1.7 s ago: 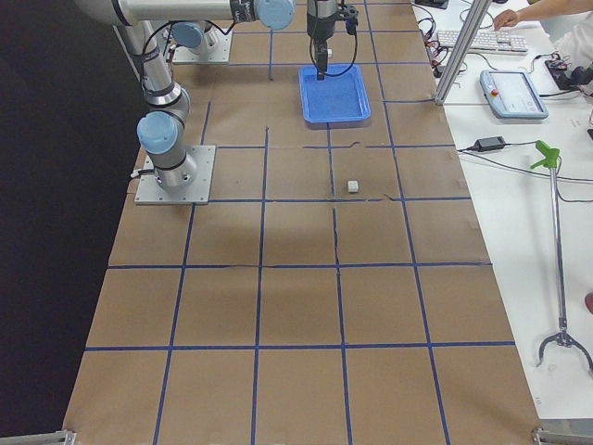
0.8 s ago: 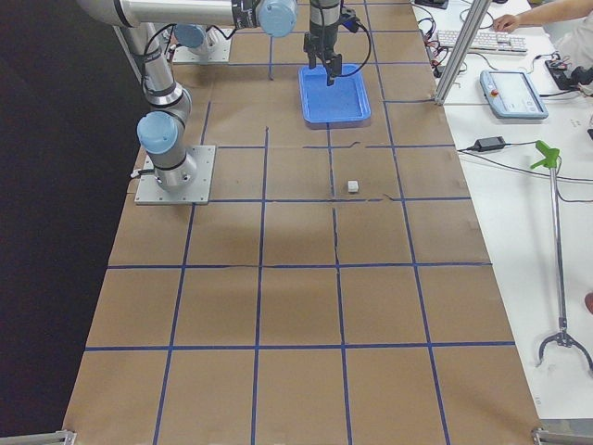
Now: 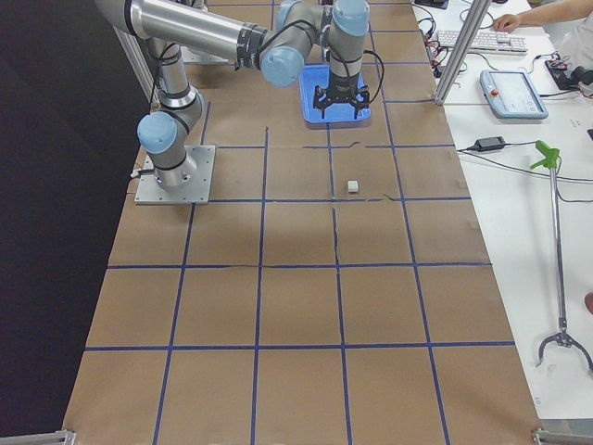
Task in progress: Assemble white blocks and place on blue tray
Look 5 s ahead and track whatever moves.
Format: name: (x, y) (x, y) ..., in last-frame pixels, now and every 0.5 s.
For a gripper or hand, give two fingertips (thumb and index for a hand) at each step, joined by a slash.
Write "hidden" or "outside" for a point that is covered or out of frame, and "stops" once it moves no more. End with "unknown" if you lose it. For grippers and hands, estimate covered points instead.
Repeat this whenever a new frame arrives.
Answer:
small white block: hidden (328, 53) (328, 53) (328, 53) (328, 53) (329, 53) (332, 53) (331, 60) (329, 71) hidden hidden
robot's left gripper: (323, 6)/(324, 17) (321, 24)/(324, 35) (323, 40)/(325, 51) (325, 45)/(327, 56) (326, 48)/(326, 55) (330, 46)/(329, 50) (334, 46)/(330, 50) (332, 63)/(325, 65) (331, 76)/(323, 76) (330, 83)/(323, 83) (331, 89)/(323, 89)
robot's right gripper: (324, 115)/(353, 116) (335, 138)/(363, 137) (338, 169)/(364, 167) (340, 182)/(364, 180) (340, 186)/(364, 184) (342, 185)/(361, 184) (348, 184)/(357, 184) (352, 171)/(362, 170) (349, 145)/(358, 144) (339, 124)/(348, 123) (335, 111)/(344, 111)

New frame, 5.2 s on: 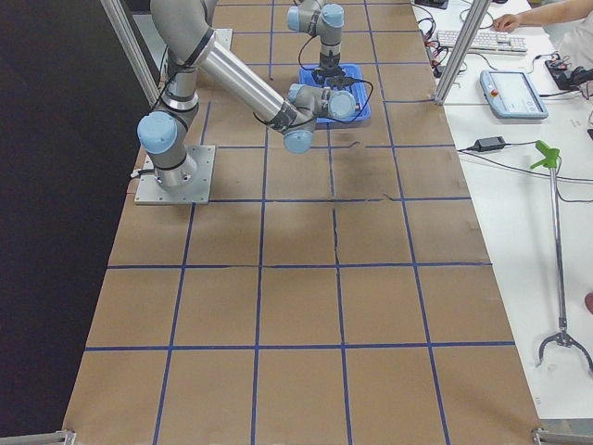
robot's left gripper: (331, 89)/(323, 89) (329, 90)/(321, 91) (332, 87)/(320, 88) (336, 68)/(316, 70) (320, 35)/(299, 36) (310, 11)/(288, 13) (307, 1)/(290, 8) outside outside outside outside
robot's right gripper: (335, 105)/(344, 105) (336, 101)/(345, 101) (336, 102)/(345, 102) (334, 102)/(343, 102) (327, 95)/(336, 95) (324, 96)/(332, 95) stops

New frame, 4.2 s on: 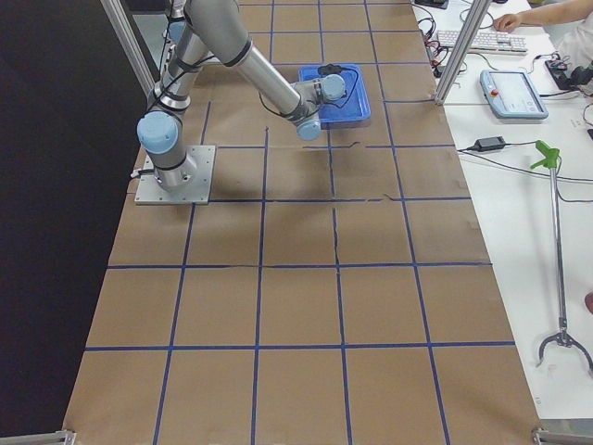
human hand: (500, 27)/(493, 28) (500, 27)/(493, 28) (500, 27)/(493, 28) (500, 27)/(493, 28) (501, 26)/(493, 27) (501, 23)/(494, 22) (500, 14)/(493, 13) (499, 6)/(492, 3) (499, 5)/(492, 2) (499, 4)/(491, 1) outside
robot's right gripper: (323, 96)/(331, 96) (322, 96)/(330, 96) (322, 96)/(330, 96) (322, 96)/(330, 96) (322, 96)/(330, 96) (321, 96)/(331, 96) (320, 96)/(332, 96) (322, 91)/(343, 91) (328, 80)/(350, 84) (331, 73)/(353, 83) (326, 73)/(342, 90)

